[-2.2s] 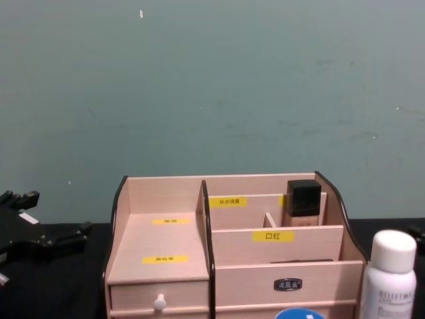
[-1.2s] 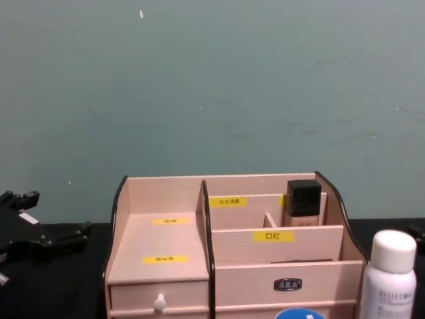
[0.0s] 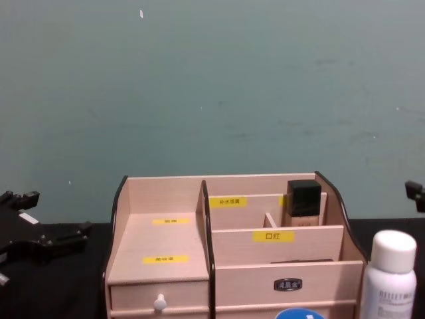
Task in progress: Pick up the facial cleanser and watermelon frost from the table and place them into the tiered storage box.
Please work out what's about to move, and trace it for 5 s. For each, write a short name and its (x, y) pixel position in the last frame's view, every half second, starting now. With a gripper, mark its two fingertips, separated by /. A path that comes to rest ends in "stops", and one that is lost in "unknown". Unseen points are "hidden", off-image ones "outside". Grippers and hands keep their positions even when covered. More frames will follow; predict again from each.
robot's right gripper: (412, 188)/outside (399, 154)/outside (377, 201)/outside (386, 264)/outside (387, 294)/outside (381, 300)/outside (366, 292)/(413, 265) (351, 287)/(396, 260) (345, 291)/(390, 265) (348, 288)/(387, 266) (354, 284)/(381, 269)

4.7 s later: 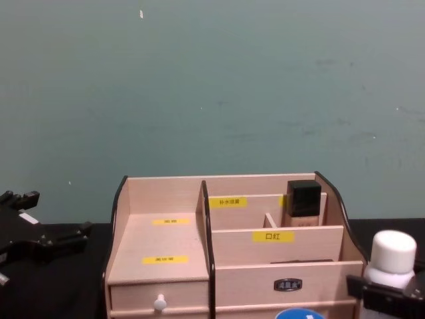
white spray bottle: (386, 308) (387, 307) (392, 294) (388, 242) (347, 173) (304, 163) (270, 161) (255, 159) (253, 159) (252, 166) (250, 180)
robot's right gripper: (353, 285)/(382, 268) (354, 284)/(381, 269) (361, 275)/(388, 259) (361, 213)/(388, 198) (312, 147)/(339, 136) (268, 138)/(293, 128) (240, 140)/(264, 131) (228, 140)/(252, 131) (229, 139)/(252, 130) (228, 147)/(251, 138) (226, 160)/(249, 151)

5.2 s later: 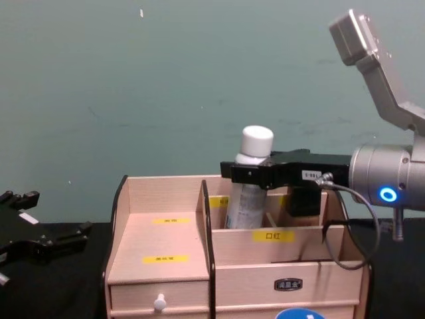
white spray bottle: (248, 187) (246, 201) (244, 206) (239, 207) (235, 207) stops
robot's right gripper: (226, 169)/(248, 161) (226, 184)/(249, 175) (227, 186)/(249, 177) (221, 189)/(257, 174) (228, 185)/(265, 166) (259, 187)/(301, 164) (281, 271)/(327, 233) outside/(356, 292) outside/(361, 302) outside/(354, 309) outside/(344, 307)

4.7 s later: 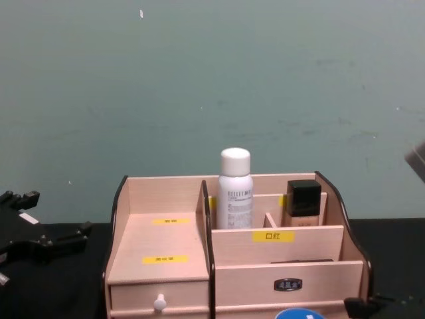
clear jar with blue lid: (298, 318) (298, 318) (298, 318) (298, 318) (298, 318) (299, 318) (299, 318) (273, 298) (240, 262) (217, 247) (196, 238)
robot's right gripper: outside/(350, 309) outside/(342, 307) outside/(335, 310) outside/(331, 314) outside/(324, 318) outside/(324, 318) outside/(323, 309) (268, 299)/(299, 270) (230, 253)/(261, 226) (209, 233)/(240, 208) (183, 222)/(213, 197)

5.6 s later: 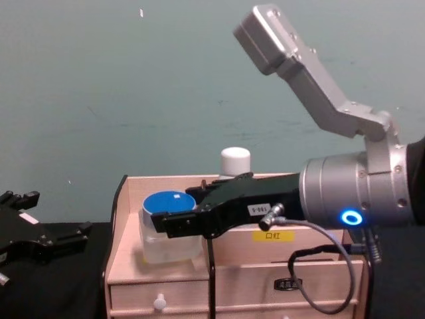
clear jar with blue lid: (171, 227) (172, 220) (171, 216) (171, 219) (172, 223) stops
robot's right gripper: (160, 220)/(190, 197) (161, 211)/(190, 190) (161, 209)/(190, 189) (161, 211)/(190, 192) (162, 211)/(190, 192) (156, 216)/(197, 188) (146, 202)/(189, 174) (129, 162)/(174, 134) (192, 100)/(241, 70) (341, 94)/(397, 66) outside

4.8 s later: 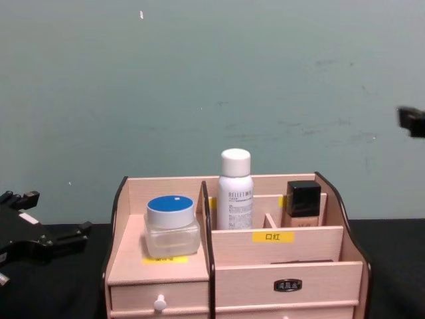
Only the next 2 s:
robot's right gripper: (409, 121)/outside outside outside stops

